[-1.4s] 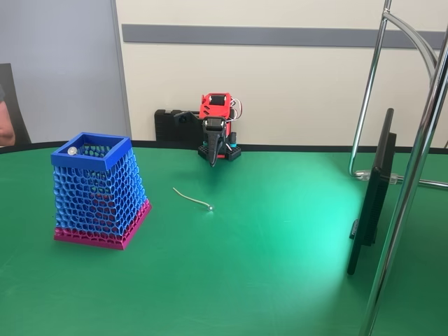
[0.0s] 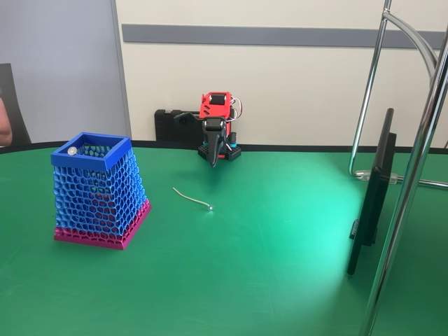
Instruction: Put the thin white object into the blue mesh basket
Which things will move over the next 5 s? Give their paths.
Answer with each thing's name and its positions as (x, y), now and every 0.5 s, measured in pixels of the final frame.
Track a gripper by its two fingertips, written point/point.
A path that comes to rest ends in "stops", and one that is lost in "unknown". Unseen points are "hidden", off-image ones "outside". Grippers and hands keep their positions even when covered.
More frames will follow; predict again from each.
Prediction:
thin white wire with round silver tip: (194, 200) (194, 200) (194, 200) (194, 200) (194, 200) (194, 200) (194, 200) (194, 200) (193, 200) (187, 183) (156, 123)
black robot gripper: (213, 165)/(214, 167) (213, 170)/(215, 171) (212, 175)/(215, 176) (210, 182)/(215, 182) (206, 192)/(212, 191) (204, 199)/(211, 197) (204, 203)/(210, 201) (204, 207)/(210, 206) (206, 207)/(209, 207) (204, 186)/(207, 186) (179, 125)/(183, 128)

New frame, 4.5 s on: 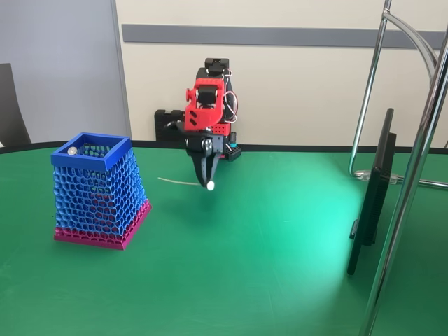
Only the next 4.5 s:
thin white wire with round silver tip: (187, 183) (156, 123) (131, 130) (106, 136) (99, 173) stops
black robot gripper: (204, 186)/(207, 186) (179, 125)/(183, 128) (143, 127)/(147, 131) (106, 129)/(112, 134) (86, 102)/(99, 112) (125, 75)/(136, 87) (176, 88)/(182, 100) (201, 130)/(204, 134) (213, 151)/(215, 154) (216, 159)/(217, 161)

